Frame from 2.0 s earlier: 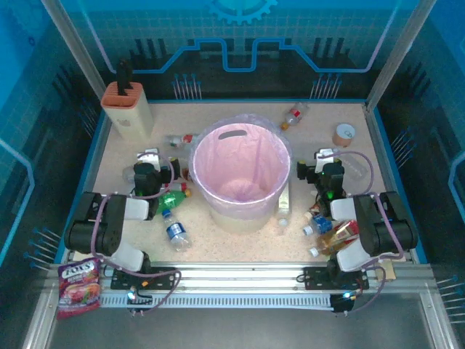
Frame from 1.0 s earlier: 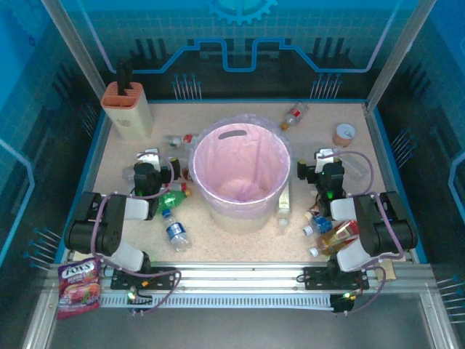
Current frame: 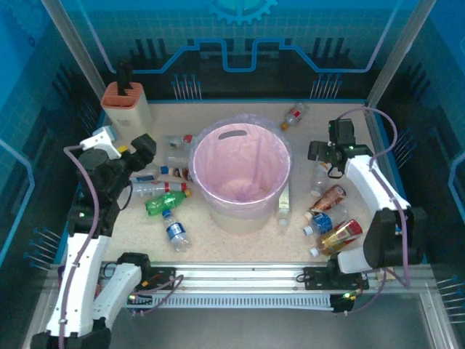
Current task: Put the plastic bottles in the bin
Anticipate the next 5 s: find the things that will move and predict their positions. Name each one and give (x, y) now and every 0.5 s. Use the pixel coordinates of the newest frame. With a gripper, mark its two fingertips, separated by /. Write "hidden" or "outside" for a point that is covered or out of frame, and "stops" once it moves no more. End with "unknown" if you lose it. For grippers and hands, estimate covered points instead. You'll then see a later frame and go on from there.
bottle with white and orange label: (320, 177) (320, 177) (328, 150) (335, 123) (271, 137) (239, 163) (239, 179) (244, 184) (250, 188) stops
robot's left gripper: (127, 148)/(148, 137) (187, 154)/(208, 151) (187, 154)/(209, 151) (189, 155)/(211, 152) (191, 153)/(213, 150) stops
robot's right gripper: (316, 152)/(342, 156) (313, 169)/(338, 173) (316, 170)/(330, 173) (328, 126)/(343, 128) (267, 129)/(281, 122) (234, 178)/(245, 168) (232, 194)/(247, 180) (238, 158)/(263, 139) (341, 133)/(370, 138) (338, 159)/(362, 158) (331, 167)/(351, 166)

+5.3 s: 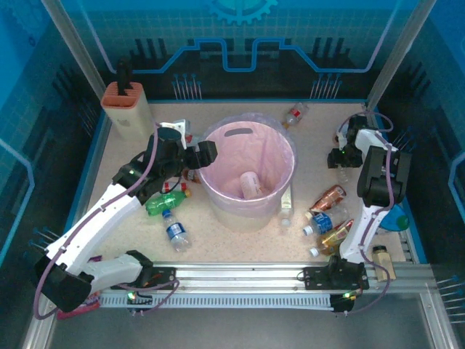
clear unlabelled bottle: (341, 167) (339, 131) (283, 129) (257, 153) (243, 182) stops
brown coffee bottle: (327, 201) (327, 201) (327, 201) (327, 201) (327, 201) (327, 201) (327, 201) (324, 201) (322, 201) (320, 200) (315, 198)
robot's right gripper: (332, 167)/(345, 167) (333, 134)/(346, 135) (266, 123)/(278, 117) (242, 171)/(253, 162) (232, 188)/(253, 174) (245, 152)/(272, 138) (329, 152)/(355, 162) (323, 179)/(345, 192) (320, 187)/(341, 201) (323, 189)/(339, 200) (328, 161)/(346, 173)

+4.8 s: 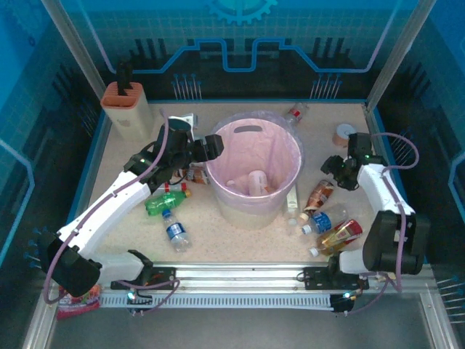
brown coffee bottle: (318, 198) (315, 197) (315, 196) (304, 179) (286, 152) (268, 157) (252, 182) (248, 189) stops
bottle with gold and red label: (338, 237) (338, 237) (338, 237) (338, 237) (338, 237) (338, 237) (338, 237) (338, 237) (338, 237) (334, 231) (329, 224)
blue label bottle with white cap: (325, 219) (325, 219) (326, 219) (326, 219) (327, 219) (327, 220) (327, 220) (327, 220) (327, 220) (323, 214) (319, 206)
robot's right gripper: (327, 171)/(341, 181) (315, 176)/(334, 187) (310, 187)/(325, 195) (329, 154)/(342, 160) (312, 113)/(327, 116) (249, 151)/(264, 147) (242, 185)/(256, 179) (231, 169)/(257, 157) (319, 149)/(351, 156) (340, 207)/(365, 225) (325, 214)/(345, 234)

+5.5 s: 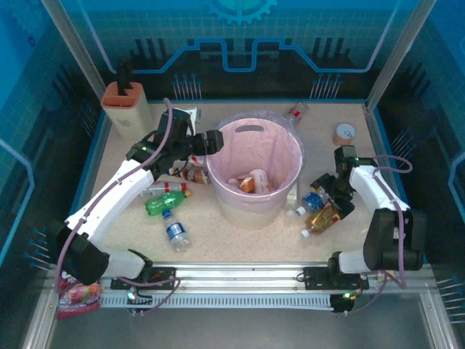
bottle with gold and red label: (325, 217) (319, 182) (318, 183) (322, 185) (339, 156) (294, 124) (246, 169) (243, 175) (240, 181) (237, 185) (237, 185)
blue label bottle with white cap: (315, 199) (307, 165) stops
clear bottle with pale green label: (291, 194) (293, 184) stops
robot's right gripper: (317, 193)/(335, 214) (314, 161)/(333, 178) (311, 174)/(332, 186) (315, 181)/(330, 190) (331, 154)/(346, 161) (285, 121)/(301, 122) (240, 172)/(254, 166) (234, 190)/(252, 184) (231, 166)/(257, 154) (299, 113)/(329, 115) (307, 150)/(327, 159)

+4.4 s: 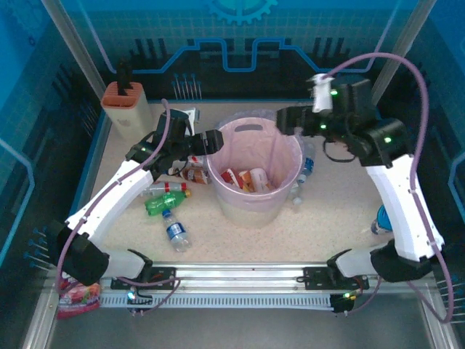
blue label bottle with white cap: (307, 163) (307, 163) (310, 163) (315, 162) (324, 122) (287, 120) (251, 156) (256, 182) (268, 189) stops
robot's right gripper: (279, 118)/(309, 115) (309, 146)/(331, 156) (300, 162)/(317, 170) (303, 168)/(316, 174) (317, 125)/(333, 129) (275, 123)/(292, 120) (242, 174)/(257, 167) (234, 185)/(259, 175) (233, 157)/(259, 144) (293, 113)/(321, 118) (293, 117)/(313, 130)

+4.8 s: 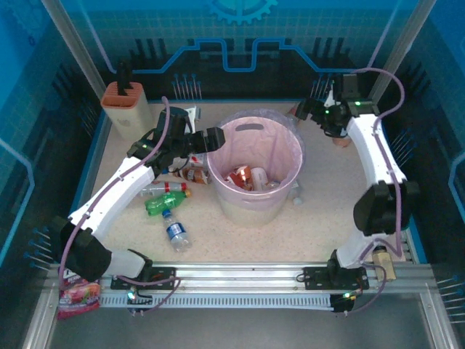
red label bottle with yellow cap: (294, 116) (294, 116) (294, 116) (299, 117) (317, 104) (302, 95) (265, 117) (247, 158) (249, 170) (259, 173) (259, 173)
robot's left gripper: (200, 141)/(221, 137) (200, 141)/(222, 137) (190, 140)/(213, 136) (175, 139)/(199, 136) (187, 143)/(210, 139) (200, 152)/(221, 148) (207, 154)/(221, 152) (210, 151)/(221, 149) stops
robot's right gripper: (300, 115)/(323, 127) (284, 117)/(302, 130) (281, 112)/(298, 124) (287, 118)/(297, 125) (311, 111)/(322, 118) (317, 85)/(331, 90) (244, 137)/(259, 133) (235, 172)/(250, 168) (228, 180)/(251, 174) (258, 136)/(282, 126) (321, 145)/(340, 154)

